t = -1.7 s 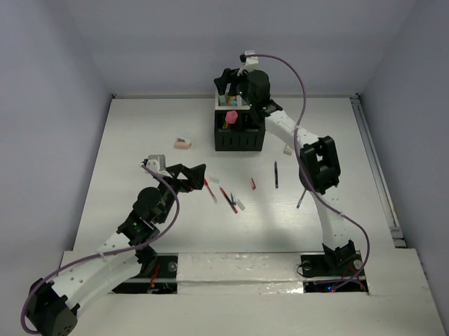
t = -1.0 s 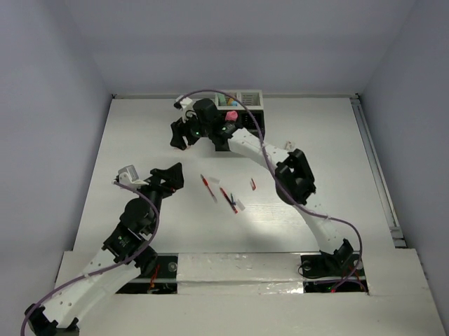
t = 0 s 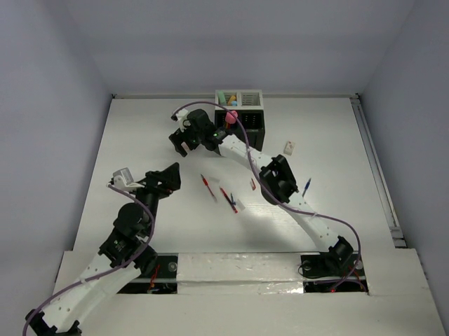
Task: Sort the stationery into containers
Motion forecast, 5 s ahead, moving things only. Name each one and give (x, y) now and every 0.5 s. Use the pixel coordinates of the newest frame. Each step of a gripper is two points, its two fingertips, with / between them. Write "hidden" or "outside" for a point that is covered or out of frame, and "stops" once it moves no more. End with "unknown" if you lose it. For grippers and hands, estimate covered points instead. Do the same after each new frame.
pink and white eraser: (182, 144) (182, 144) (182, 144) (182, 144) hidden (180, 131) (177, 108) hidden hidden hidden hidden
robot's left gripper: (158, 170)/(176, 162) (152, 169)/(168, 162) (152, 169)/(168, 163) (154, 170)/(170, 163) (157, 170)/(174, 165) (151, 171)/(168, 165) (157, 171)/(176, 166) (167, 170)/(187, 167) stops
robot's right gripper: (176, 149)/(189, 135) (180, 149)/(186, 142) (177, 154)/(189, 143) (174, 149)/(187, 142) (176, 143)/(183, 141) (174, 142)/(181, 138) (213, 91)/(222, 89) (252, 89)/(260, 88) (245, 99)/(259, 96) (266, 109)/(282, 109) (285, 145)/(302, 149)

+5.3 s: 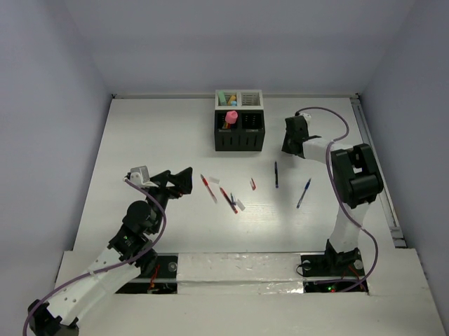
dark purple pen: (276, 174) (276, 174) (276, 174) (276, 174) (276, 174) (276, 174) (274, 173) (260, 167) (229, 173) (217, 176) (215, 174)
robot's left gripper: (169, 170)/(190, 167) (170, 170)/(190, 167) (170, 170)/(191, 168) (170, 170)/(191, 168) (176, 170)/(196, 169) (188, 174)/(208, 175) (199, 175)/(217, 178) (217, 180)/(226, 185) (217, 180)/(229, 185) (221, 181)/(221, 181) (220, 179)/(220, 179)
robot's right gripper: (289, 146)/(295, 148) (279, 108)/(286, 110) (252, 91)/(259, 91) (255, 100)/(269, 101) (272, 163)/(276, 163) (271, 162)/(282, 162) (279, 163)/(279, 163) (251, 149)/(251, 149) (222, 157)/(222, 157) (214, 162)/(214, 162) (215, 160)/(222, 157)

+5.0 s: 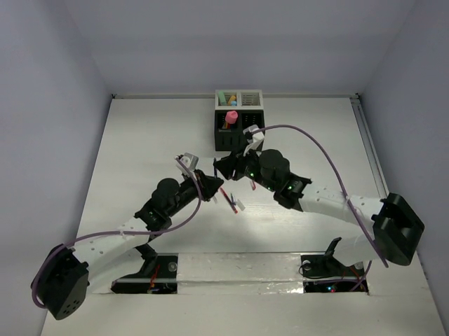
dark purple pen: (215, 174) (196, 165) (184, 165) (186, 165) (188, 165) (189, 166) (189, 166) (188, 166) (185, 165) (183, 165) (191, 168)
robot's left gripper: (220, 179)/(220, 179) (202, 168)/(203, 168) (193, 167)/(193, 167) (194, 167)/(194, 167) (195, 168)/(195, 168) (196, 168)/(196, 168) (196, 168)/(196, 169) (196, 168)/(196, 168) (193, 167)/(194, 167) (190, 167)/(191, 167) (196, 170)/(197, 170)
robot's right gripper: (215, 161)/(222, 157) (228, 161)/(228, 161) (213, 185)/(221, 182) (208, 188)/(218, 184) (209, 174)/(220, 172) (213, 173)/(226, 170) (207, 179)/(219, 176) (209, 175)/(216, 173) (208, 174)/(214, 171) (211, 172)/(214, 170) (222, 166)/(225, 165)

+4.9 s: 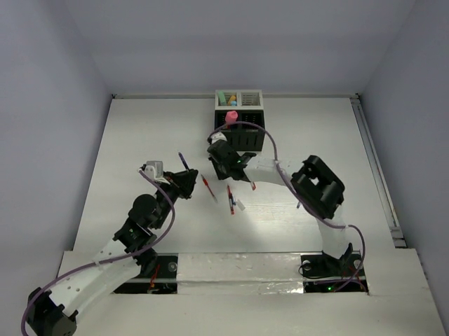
dark purple pen: (187, 167) (217, 179) (221, 178) (220, 176) (220, 175) (219, 176) (218, 178) (223, 181) (223, 175) (218, 148) (222, 167)
clear pen cap: hidden (225, 135) (219, 141) (218, 146) (217, 149) (216, 152) (218, 157) (222, 160) (223, 157) (213, 126) (221, 144)
robot's left gripper: (194, 169)/(195, 169) (222, 184)/(223, 184) (227, 182)/(227, 183) (225, 179)/(225, 179) (226, 180)/(226, 180) (225, 179)/(225, 179) (223, 182)/(224, 182) (227, 184)/(228, 184) (228, 179)/(228, 179) (225, 152)/(226, 152) (227, 179)/(227, 179)
robot's right gripper: (220, 170)/(223, 168) (225, 127)/(228, 126) (218, 136)/(221, 135) (217, 144)/(219, 142) (215, 143)/(217, 142) (216, 147)/(217, 145) (216, 155)/(218, 154) (219, 158)/(220, 156) (229, 192)/(229, 191) (230, 213)/(230, 213) (233, 171)/(243, 155)

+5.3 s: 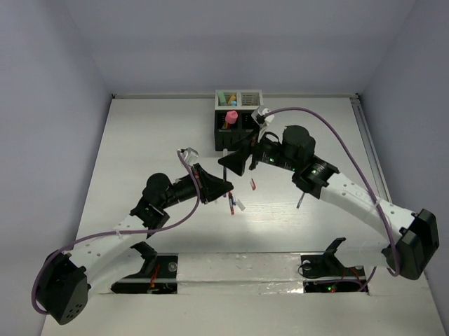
dark purple pen: (224, 178) (225, 178) (226, 179) (227, 181) (243, 210) (260, 238) hidden hidden hidden (243, 180) (244, 181)
clear pen cap: (225, 155) (225, 155) (226, 158) (228, 161) hidden hidden hidden hidden hidden hidden (256, 144)
robot's left gripper: (231, 185)/(232, 185) (232, 185)/(232, 186) (231, 188)/(231, 188) (232, 188)/(232, 188) (222, 174)/(231, 182) (224, 181)/(229, 184) (257, 232)/(262, 239) (263, 237)/(268, 247) (273, 240)/(273, 240) (243, 188)/(244, 188) (246, 179)/(246, 179)
robot's right gripper: (219, 159)/(230, 145) (218, 156)/(220, 153) (219, 163)/(221, 161) (222, 160)/(223, 159) (239, 117)/(242, 117) (247, 143)/(250, 143) (263, 144)/(266, 144) (269, 149)/(272, 149) (271, 148)/(274, 148) (270, 148)/(273, 148) (253, 140)/(255, 139)

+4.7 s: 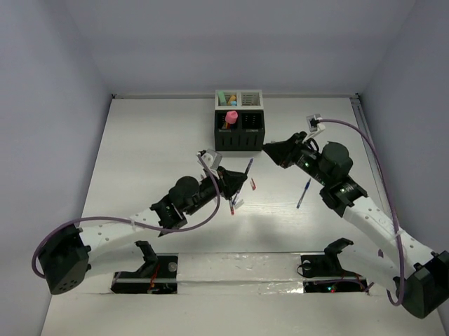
dark purple pen: (243, 180) (244, 182) (241, 178) (240, 177) (241, 178) (241, 177) (240, 177) stops
clear pen cap: hidden (256, 144) (253, 146) (252, 149) (253, 148) (250, 150) (247, 153) (245, 154) stops
robot's right gripper: (263, 145)/(265, 144) (247, 143)/(249, 142) (245, 145)/(247, 144) (244, 147)/(246, 146) (245, 146)/(247, 145) (242, 148)/(244, 147) (239, 153)/(241, 152) (238, 157)/(239, 156) (235, 166)/(236, 165) stops

